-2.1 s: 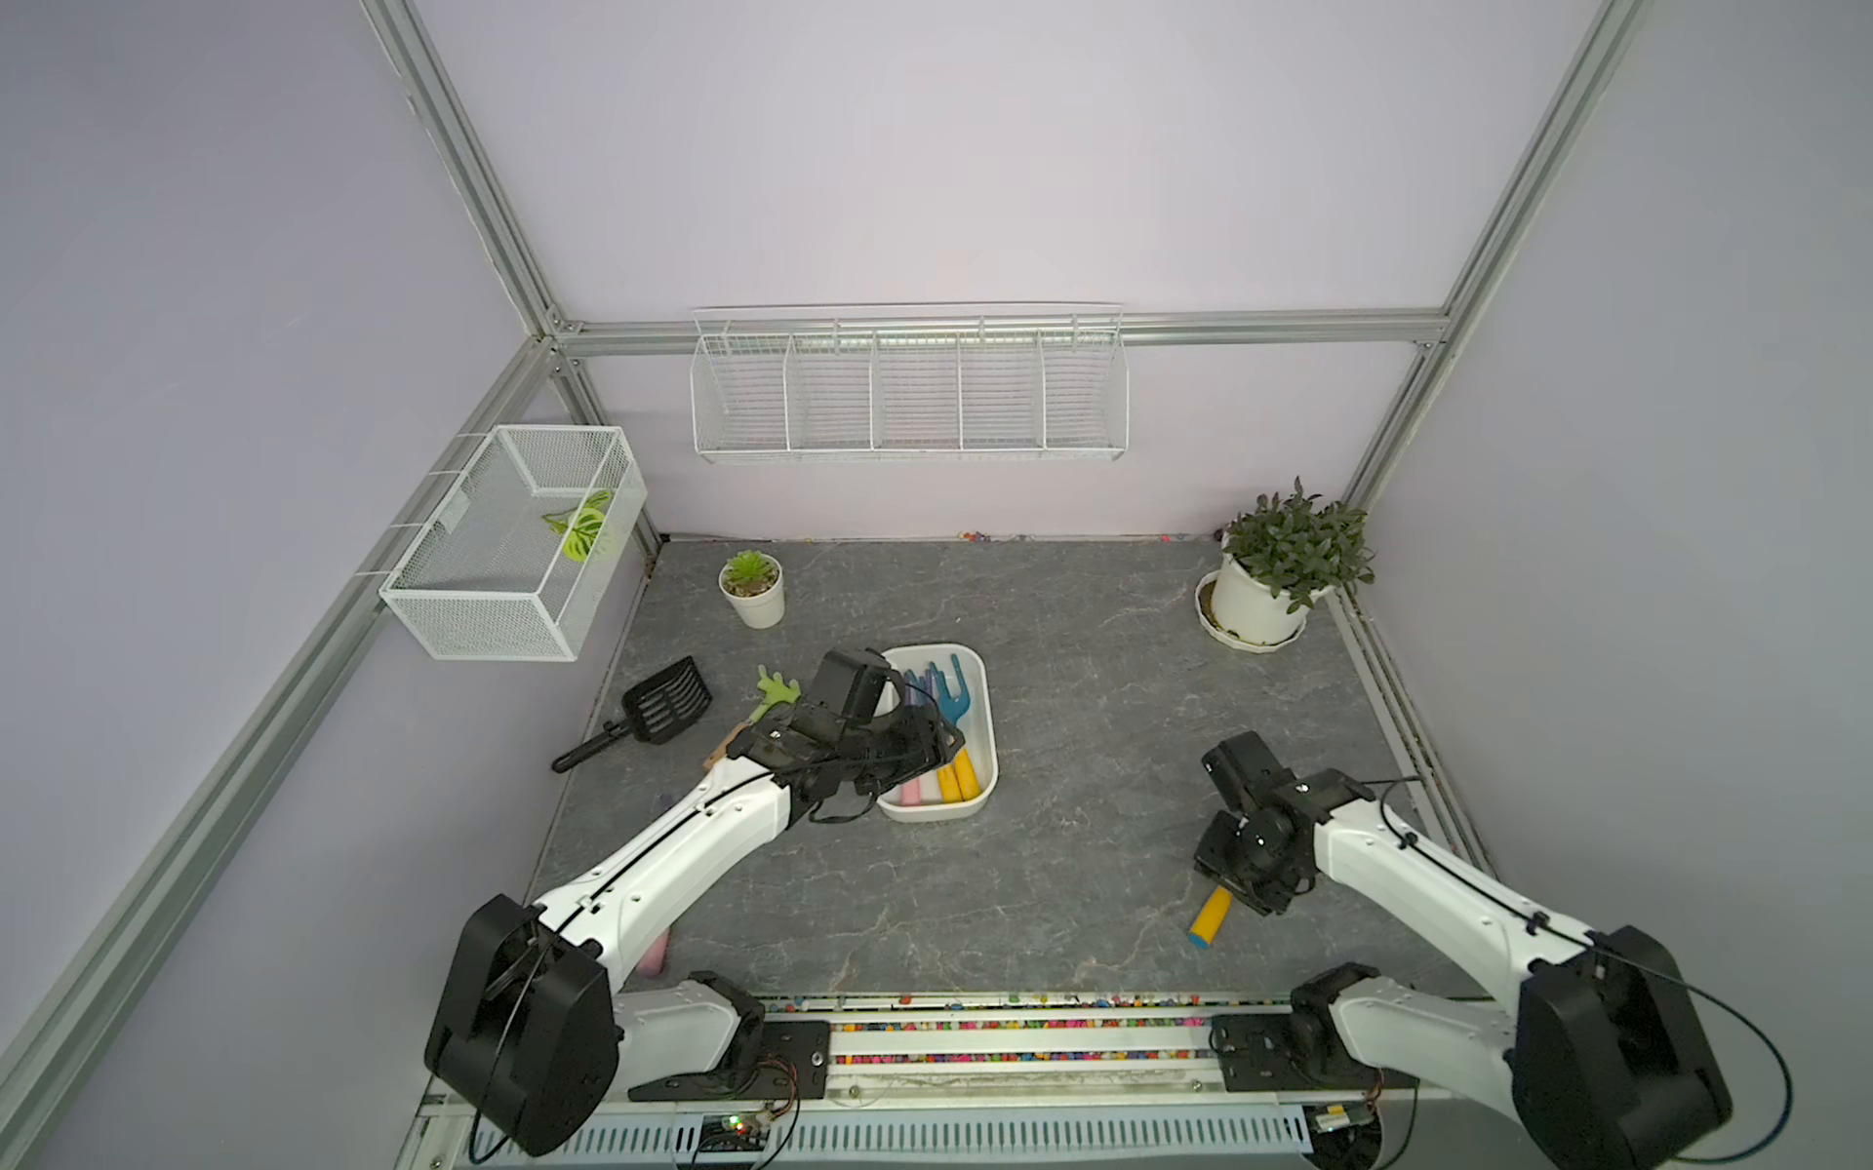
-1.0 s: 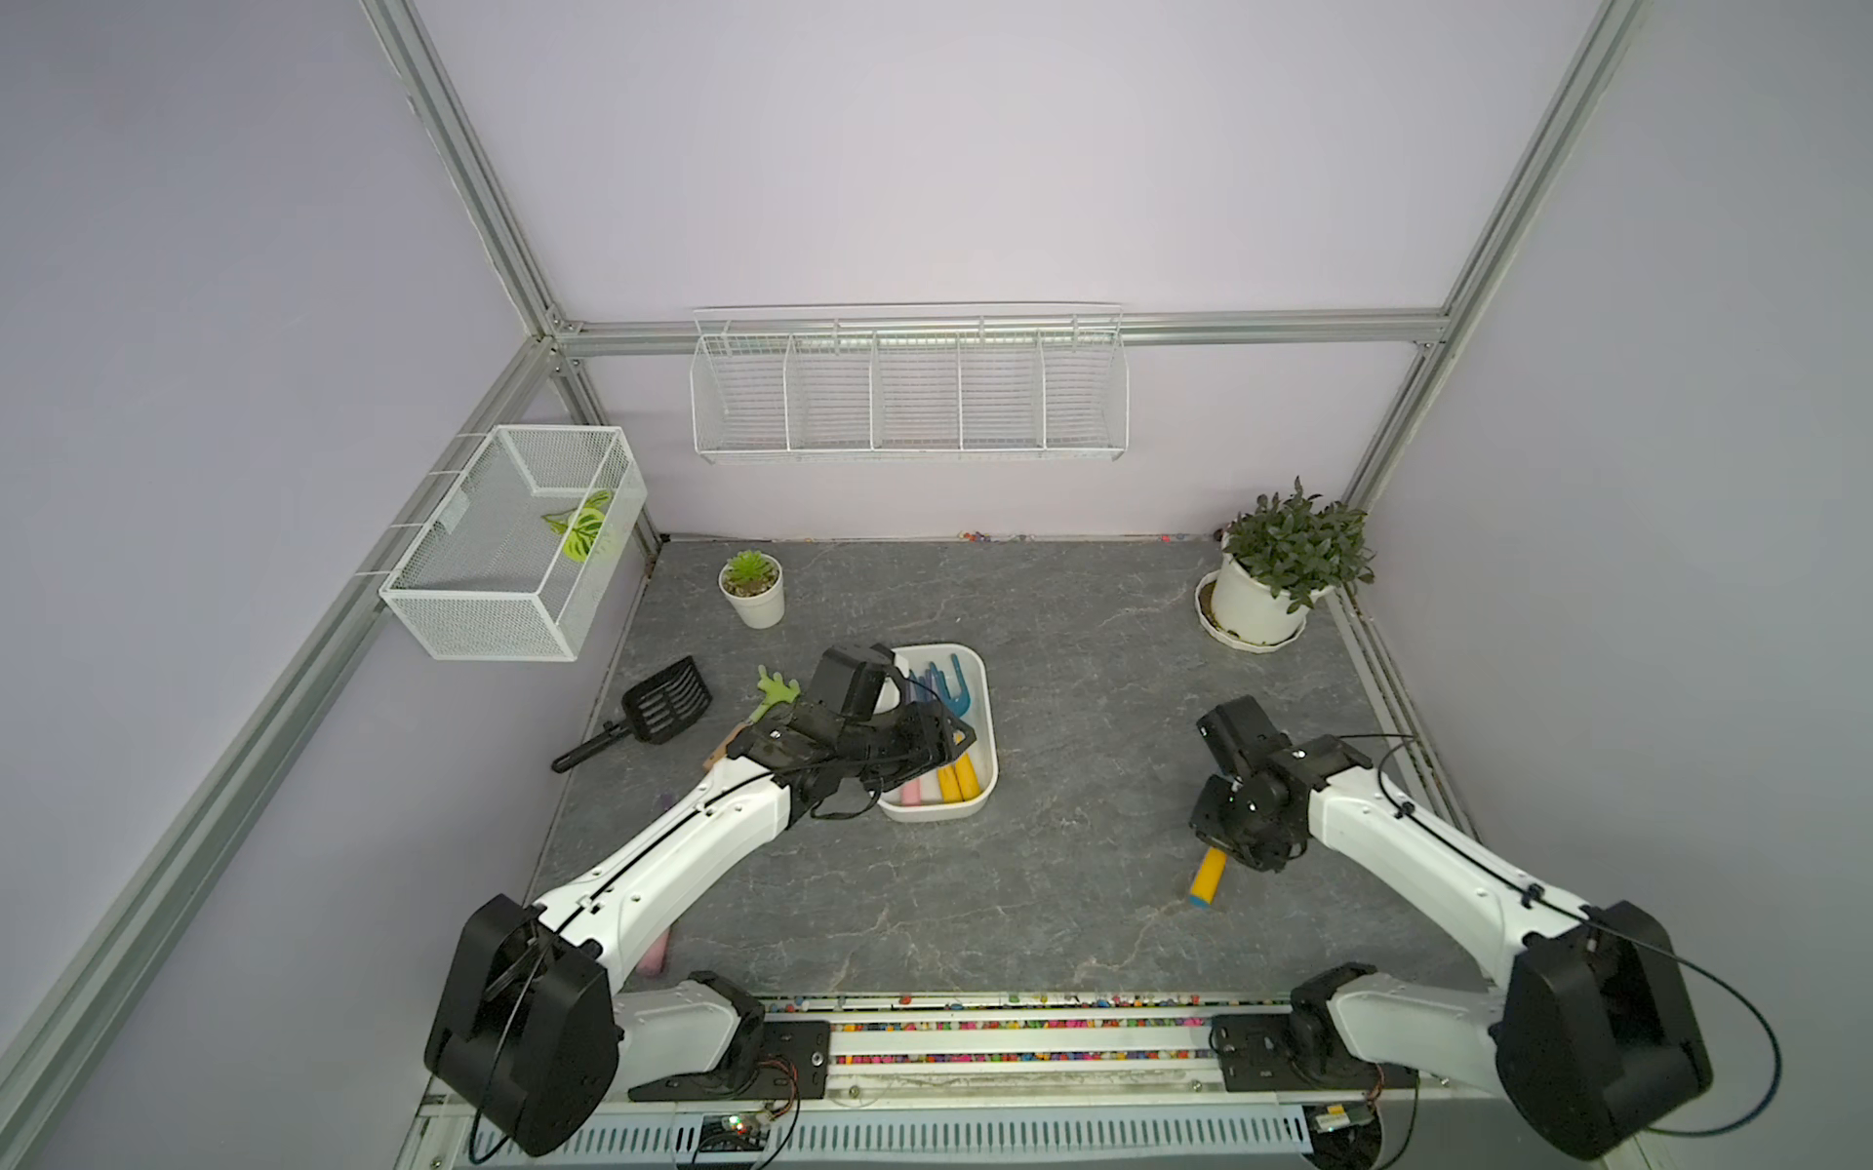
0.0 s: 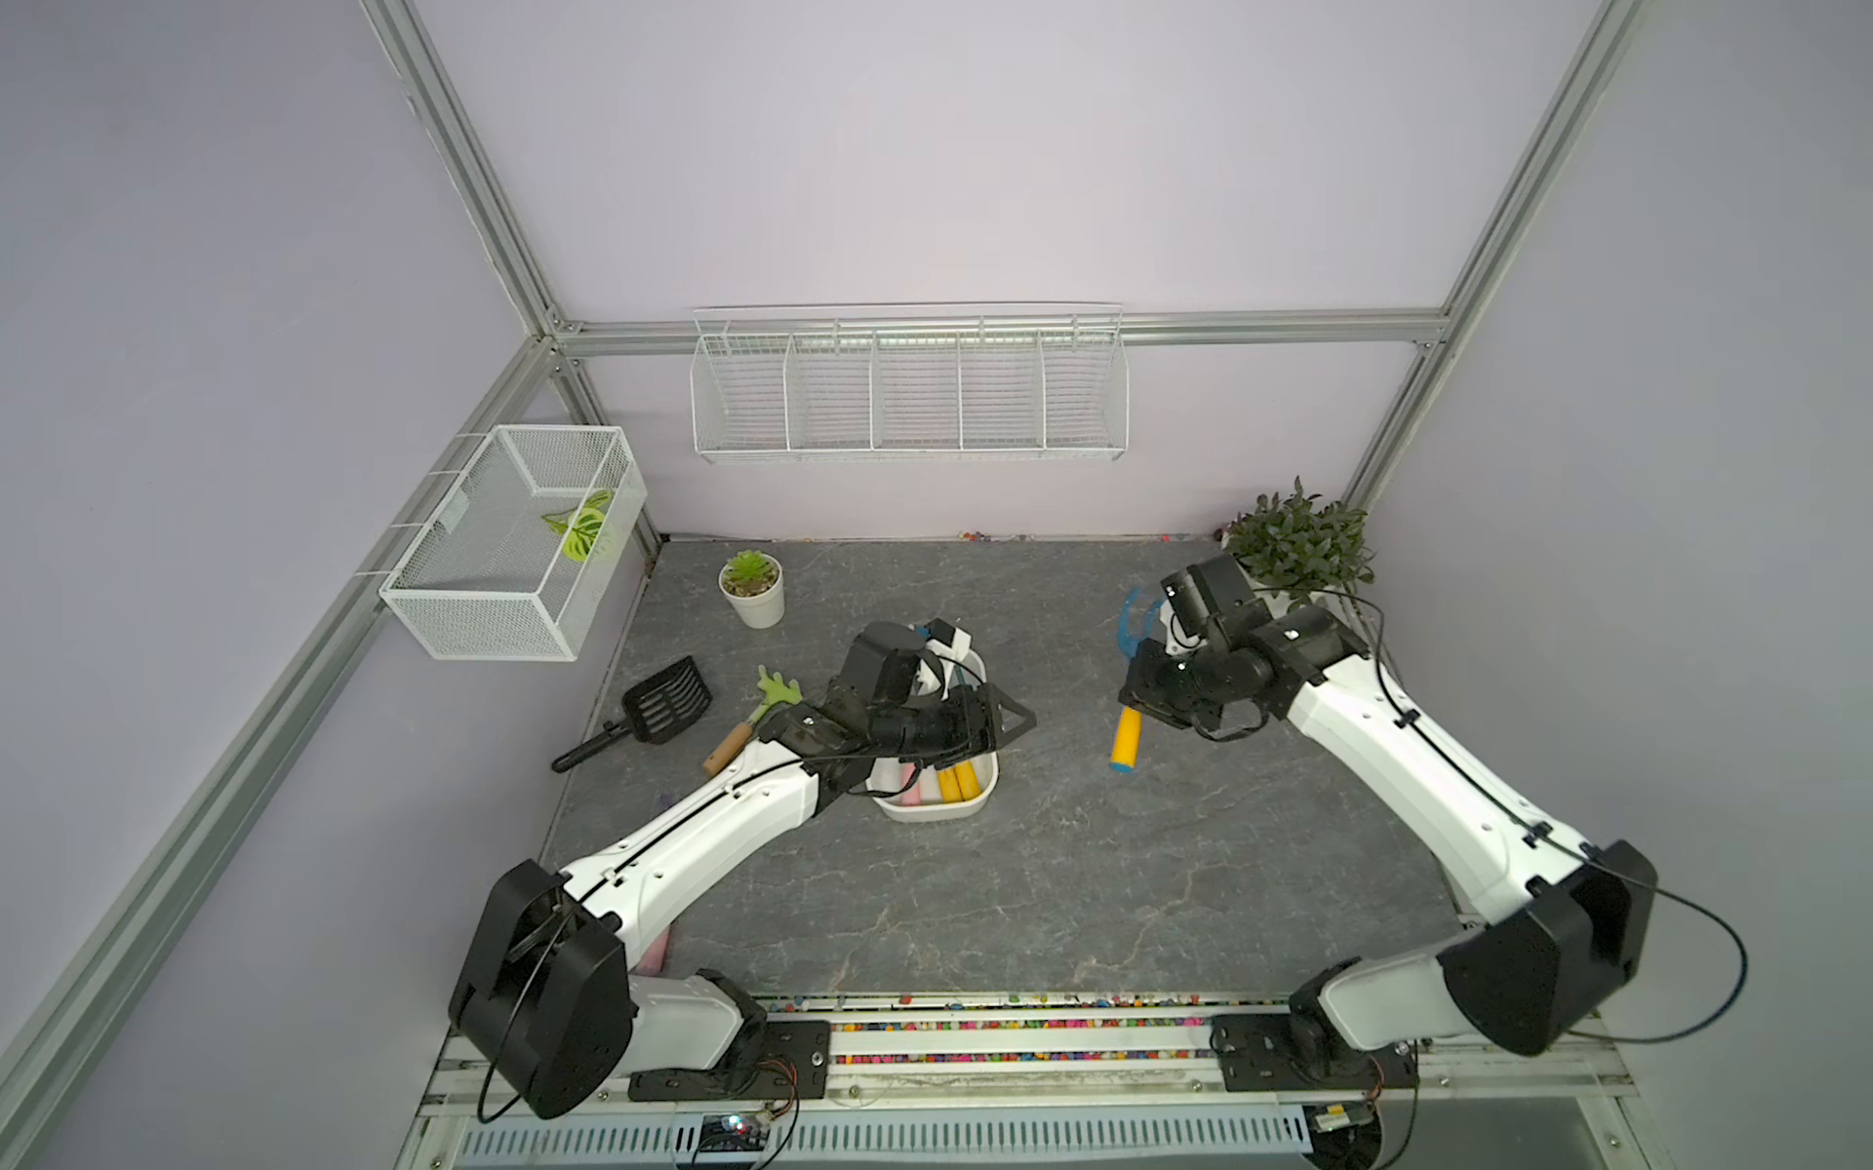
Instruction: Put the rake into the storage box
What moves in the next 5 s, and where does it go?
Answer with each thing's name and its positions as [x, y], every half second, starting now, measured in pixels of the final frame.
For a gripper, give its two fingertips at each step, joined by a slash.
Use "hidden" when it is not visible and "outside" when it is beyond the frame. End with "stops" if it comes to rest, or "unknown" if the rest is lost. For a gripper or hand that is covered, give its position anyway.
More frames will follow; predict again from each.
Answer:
blue rake with yellow handle: [1133, 679] [1061, 658] [1025, 654] [1019, 657] [1000, 665] [951, 679] [922, 721] stops
robot's left gripper: [996, 736]/[1033, 721] [1004, 730]/[1040, 715] [1013, 725]/[1038, 714] [1018, 723]/[1031, 717] [1005, 729]/[1018, 722] [952, 735]/[965, 726] [925, 777]/[938, 767] [932, 772]/[944, 761] [905, 778]/[946, 746] [868, 740]/[917, 710] [791, 780]/[843, 741]
robot's right gripper: [1121, 696]/[1134, 703] [1045, 670]/[1057, 676] [1012, 672]/[1025, 677] [1008, 670]/[1020, 675] [995, 659]/[1030, 675] [1036, 631]/[1074, 650] [1073, 680]/[1110, 699] [1086, 690]/[1122, 709] [1086, 702]/[1122, 721] [1085, 696]/[1119, 713] [1028, 682]/[1062, 693]

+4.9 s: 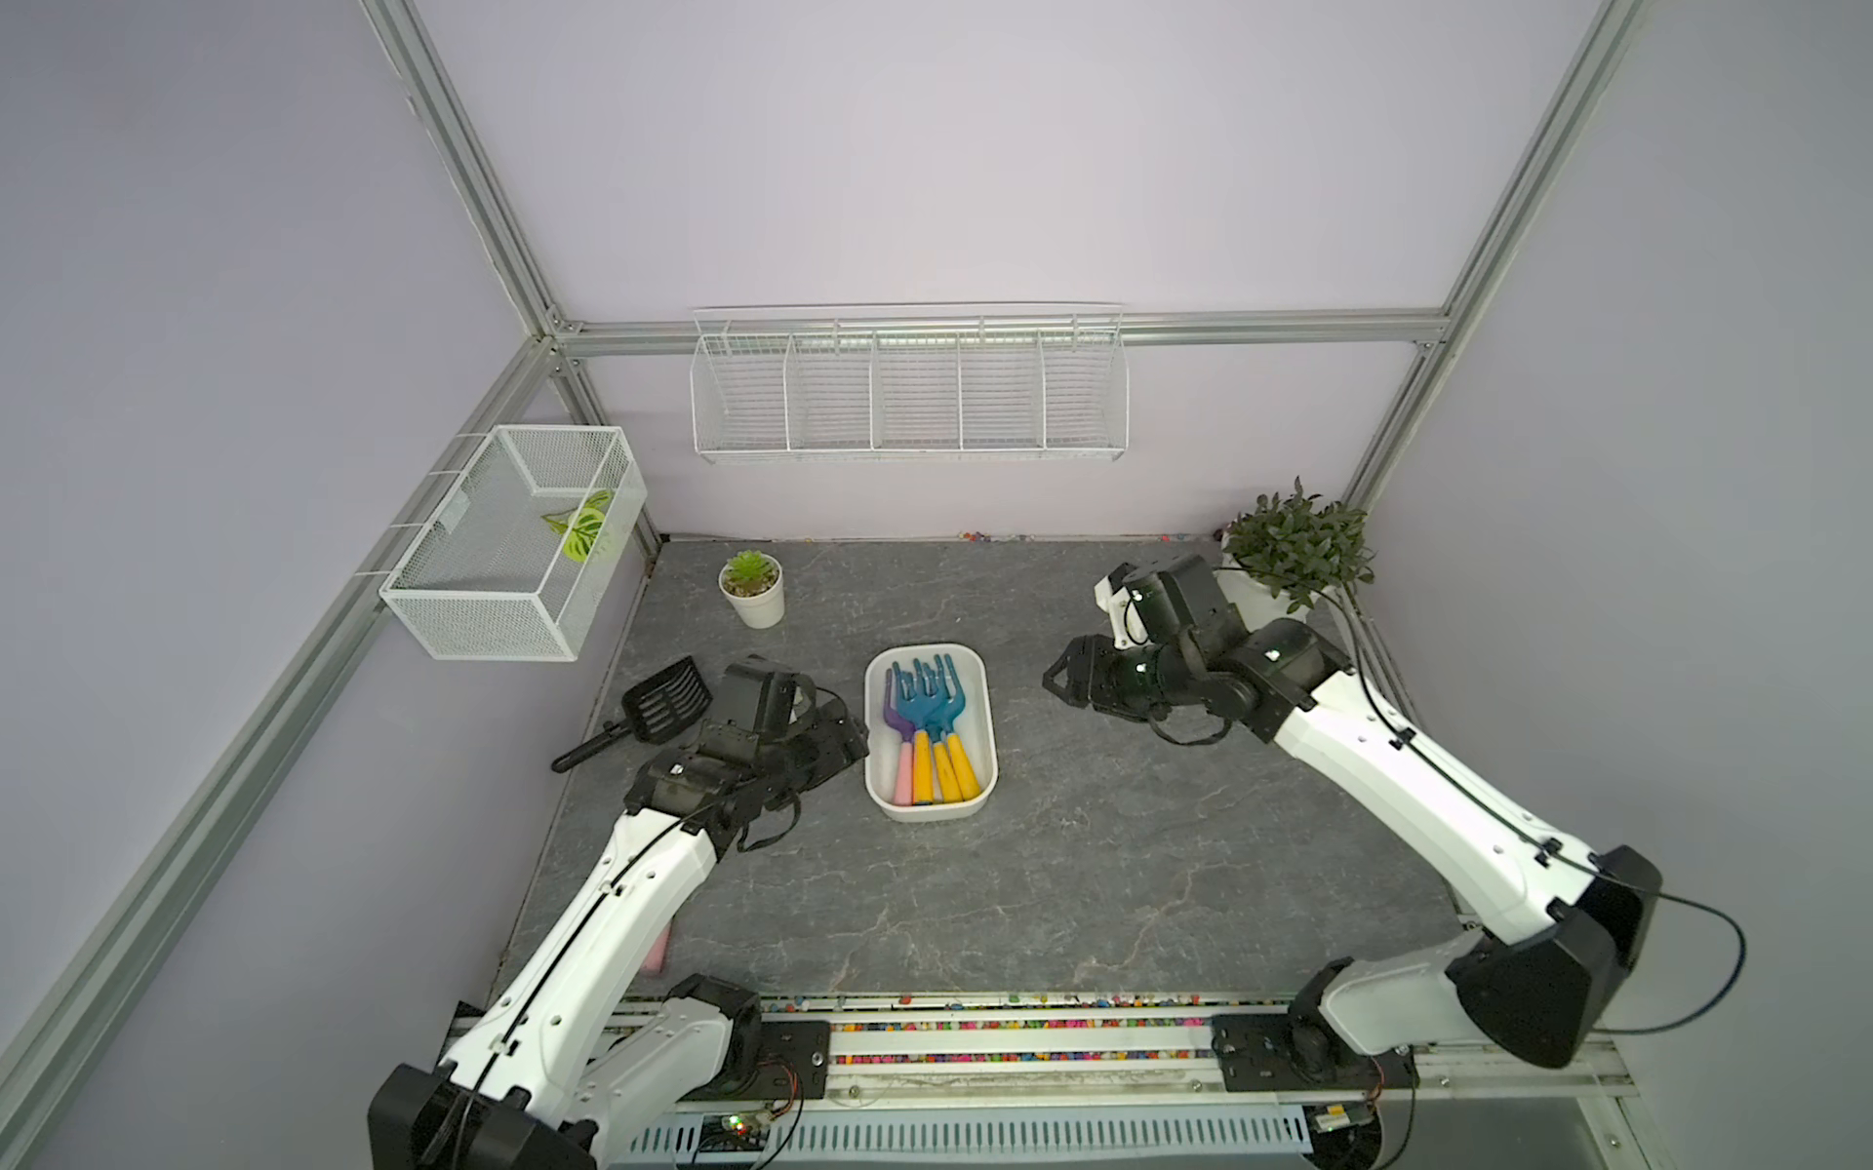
purple rake with pink handle: [673, 895] [673, 895] [675, 889] [679, 877] [682, 871] [695, 862] [702, 857] [702, 857] [714, 853] [773, 834] [778, 829]
robot's left gripper: [812, 764]/[864, 729] [727, 836]/[778, 782] [715, 835]/[758, 805] [709, 802]/[749, 781] [707, 816]/[746, 794] [749, 782]/[772, 766] [724, 751]/[763, 722] [745, 787]/[770, 764] [752, 790]/[769, 774] [760, 777]/[762, 775] [795, 731]/[798, 728]
robot's right gripper: [1044, 679]/[1079, 690] [980, 701]/[1012, 710] [965, 698]/[997, 707] [977, 682]/[1007, 694] stops

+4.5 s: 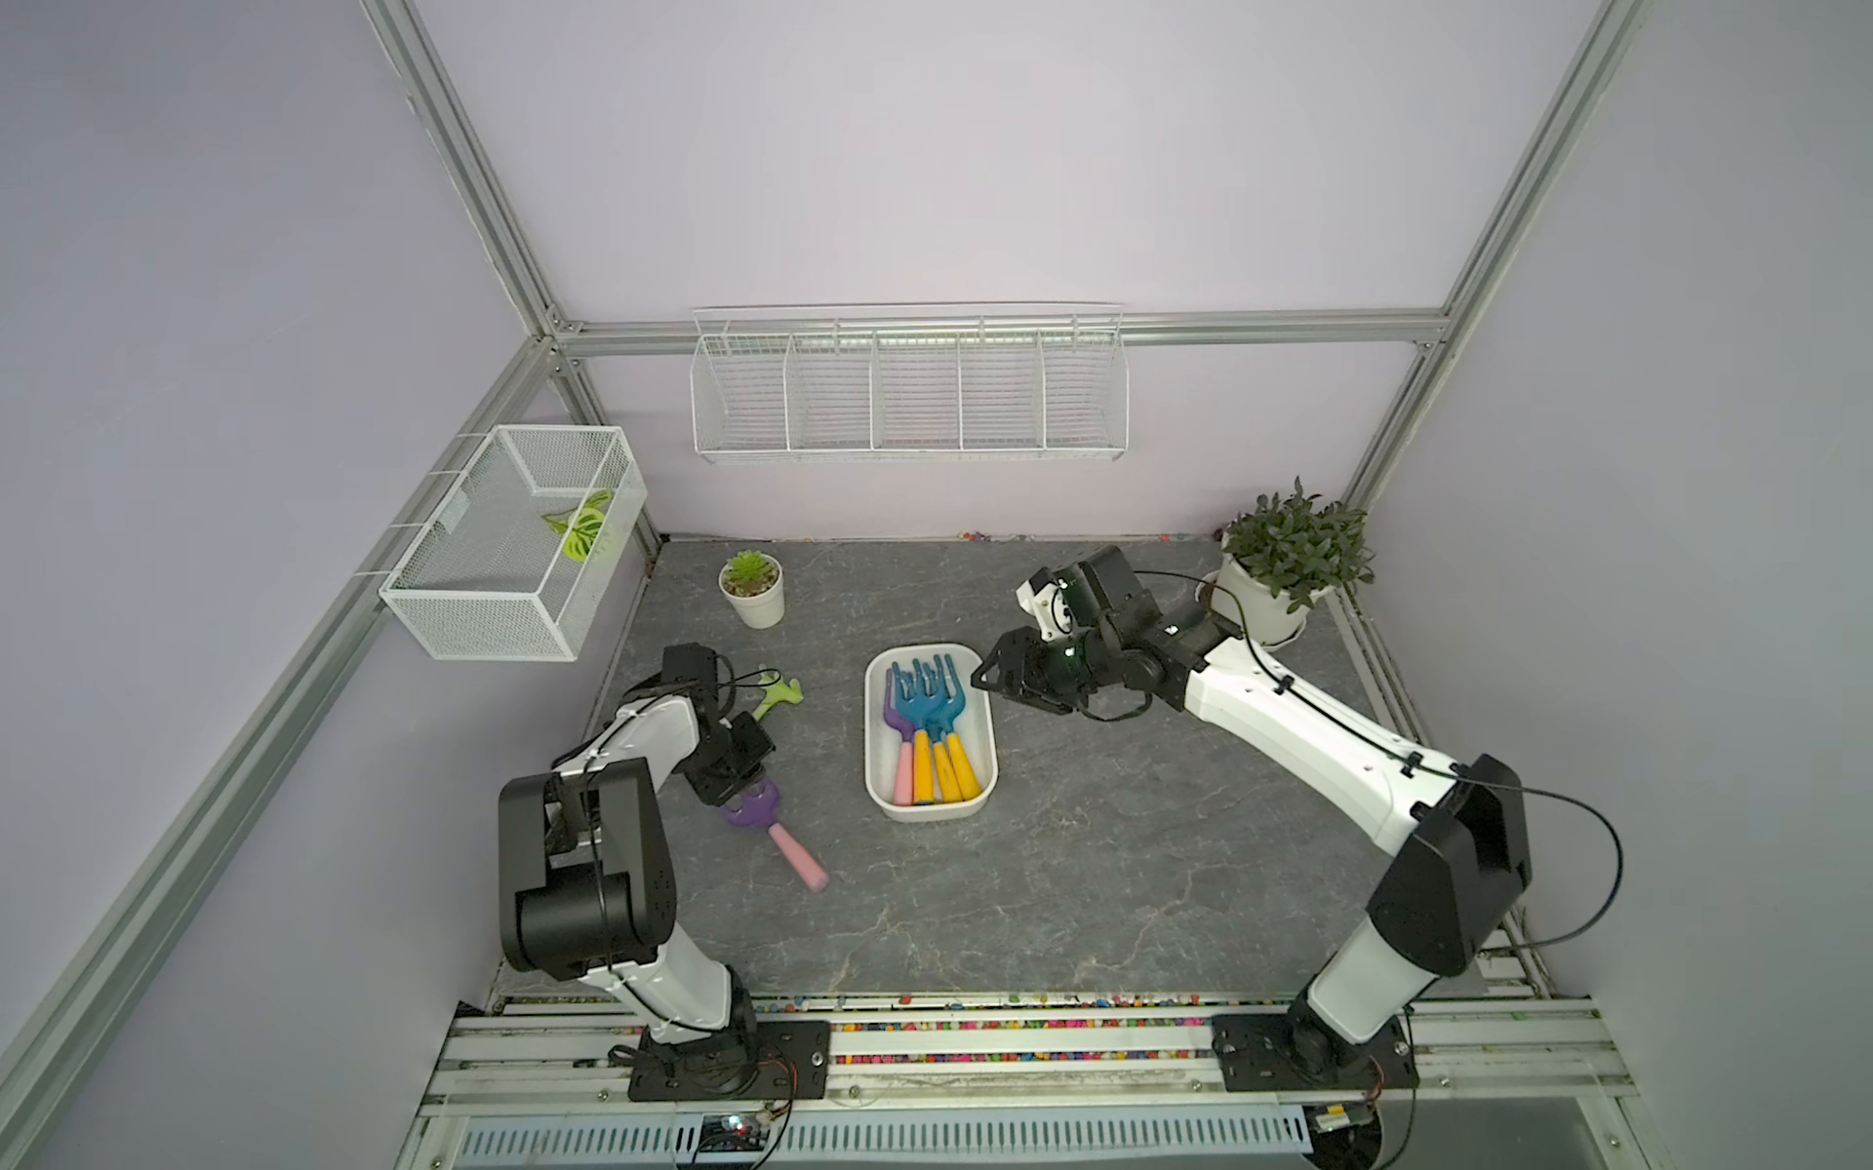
purple rake with pink handle: [773, 834] [778, 829] [783, 825] [787, 822] [787, 822] [790, 810] [796, 806] [796, 796] [862, 729] [942, 701] [955, 713]
robot's left gripper: [760, 777]/[762, 775] [795, 731]/[798, 728] [773, 770]/[789, 746] [786, 865]/[811, 794] [802, 845]/[818, 799] [805, 836]/[815, 808] [818, 819]/[824, 803] [795, 829]/[804, 814] [850, 732]/[864, 723] [939, 724]/[953, 720] [948, 725]/[962, 721]
robot's right gripper: [972, 677]/[1002, 690] [974, 679]/[1004, 691] [966, 697]/[1000, 700] [995, 727]/[1029, 727] [1003, 727]/[1038, 728] [1003, 723]/[1038, 725] [1011, 724]/[1046, 727] [1022, 713]/[1057, 717] [1072, 708]/[1106, 714] [1103, 719]/[1138, 725] [1108, 725]/[1144, 731]

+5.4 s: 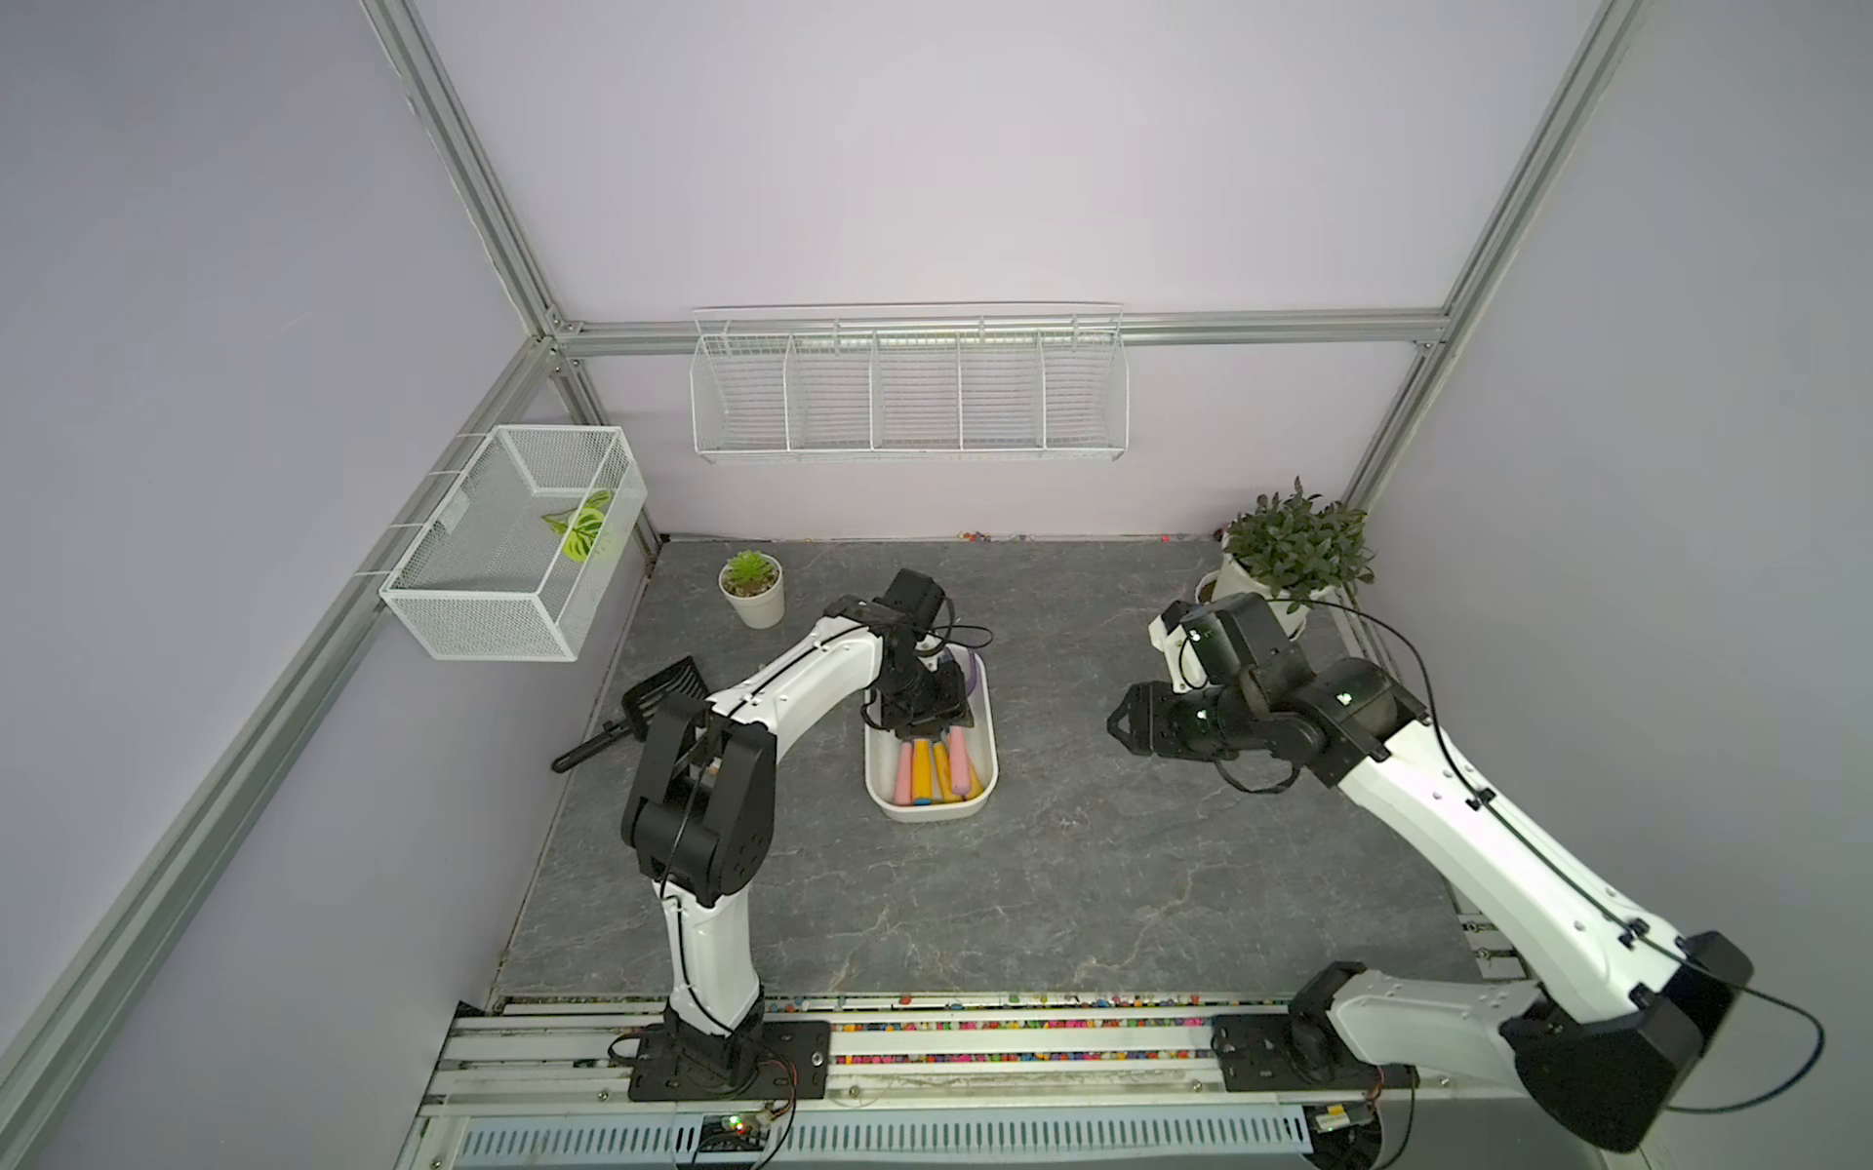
green rake with wooden handle: hidden hidden [755, 722] [755, 722] [755, 722] [755, 722] [763, 721] [770, 718] [787, 715] [830, 711] [873, 707]
robot's left gripper: [939, 734]/[974, 724] [903, 688]/[942, 678] [775, 647]/[850, 618] [725, 716]/[791, 684] [704, 740]/[772, 718] [710, 746]/[776, 725] [769, 763]/[829, 746] [768, 768]/[802, 755] [776, 766]/[792, 759] [780, 760]/[797, 753] [860, 744]/[876, 740]
robot's right gripper: [1107, 725]/[1144, 731] [1106, 722]/[1145, 729] [1091, 704]/[1129, 710] [1066, 685]/[1102, 691] [1061, 673]/[1097, 680] [1056, 697]/[1090, 705] [1055, 705]/[1089, 713] [1058, 710]/[1092, 717] [1061, 726]/[1094, 733] [1053, 750]/[1088, 755] [1066, 751]/[1101, 757]

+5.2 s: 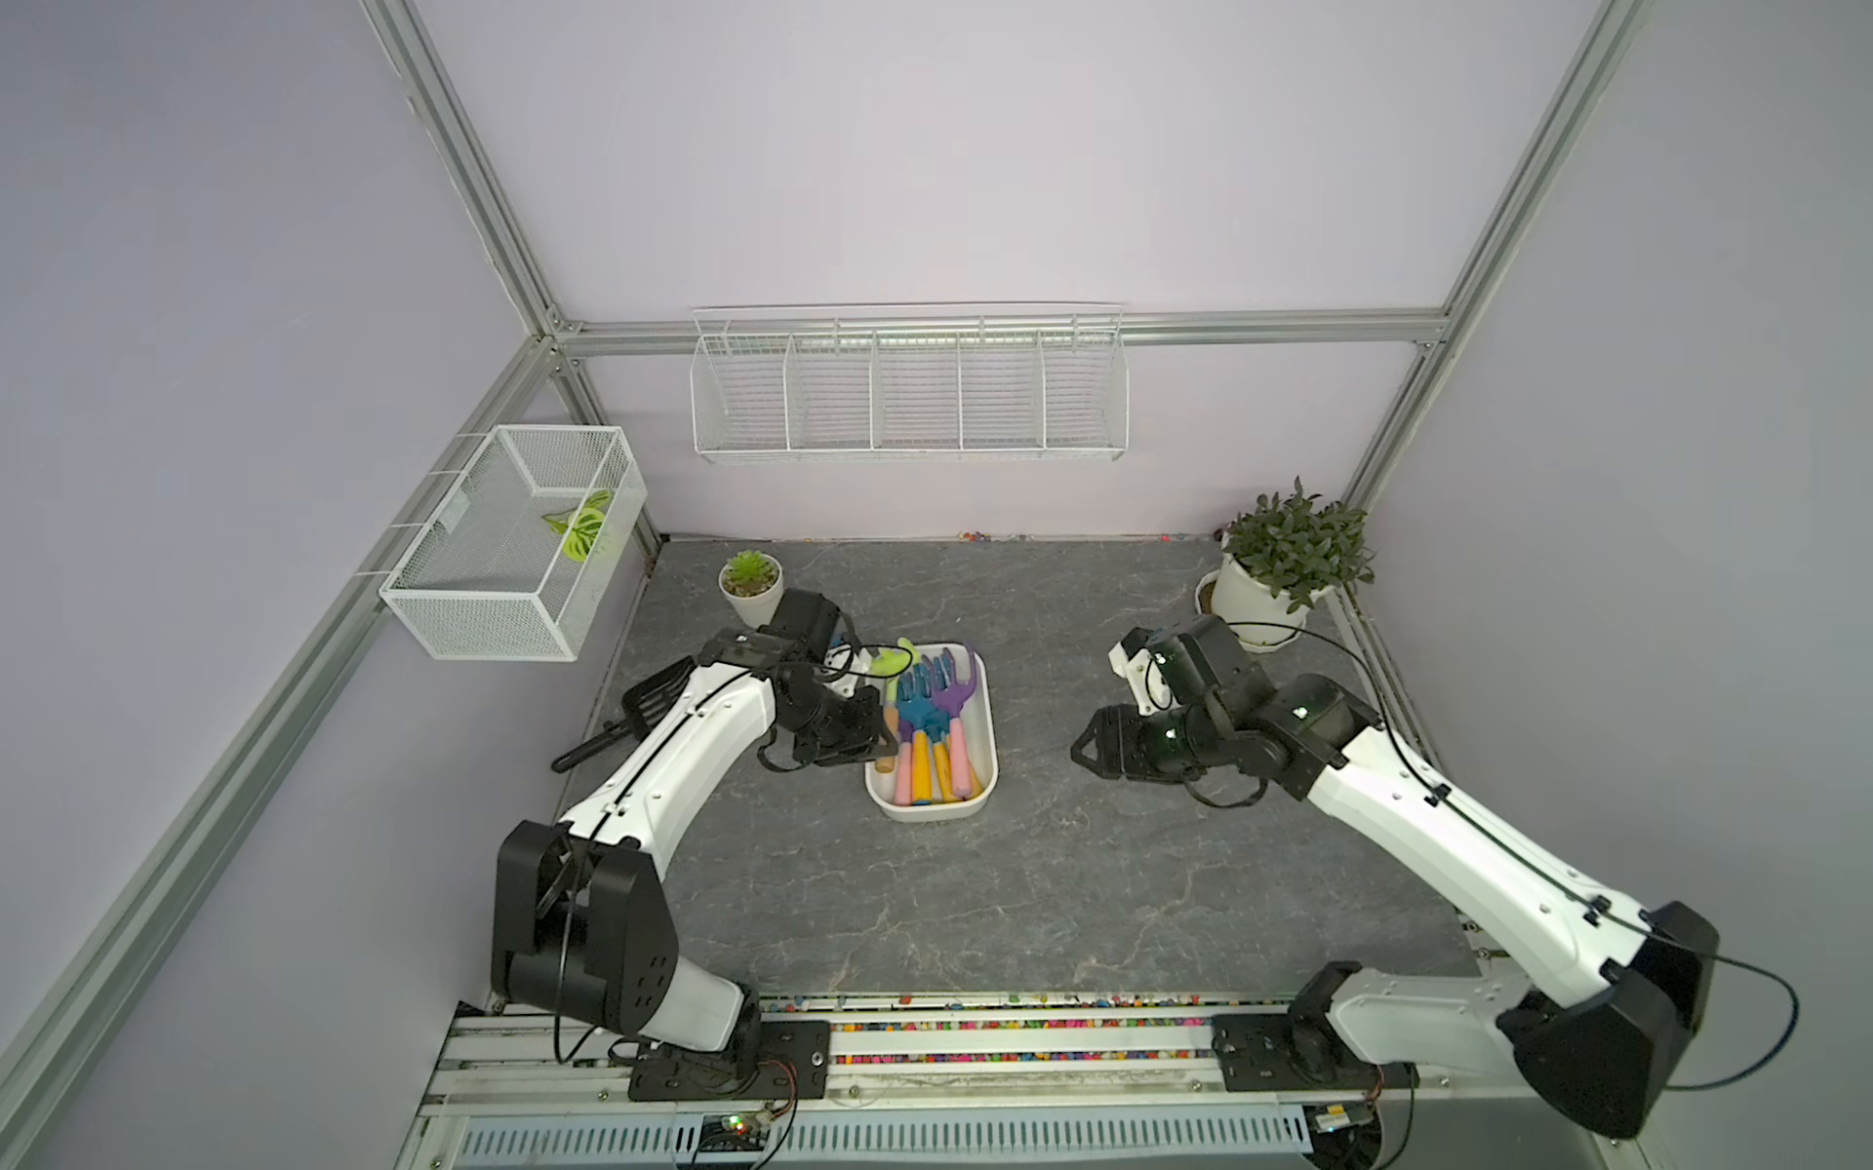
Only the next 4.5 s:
robot's left gripper: [878, 755]/[895, 750] [908, 768]/[923, 763] [874, 769]/[942, 747] [866, 680]/[937, 662] [796, 623]/[875, 614] [691, 720]/[769, 696] [652, 735]/[723, 700] [680, 696]/[750, 673] [709, 697]/[781, 685] [709, 697]/[781, 685]
robot's right gripper: [1069, 753]/[1105, 758] [1075, 754]/[1110, 760] [1078, 755]/[1114, 761] [1094, 735]/[1133, 739] [1156, 638]/[1218, 633] [1220, 675]/[1286, 681] [1228, 699]/[1292, 707] stops

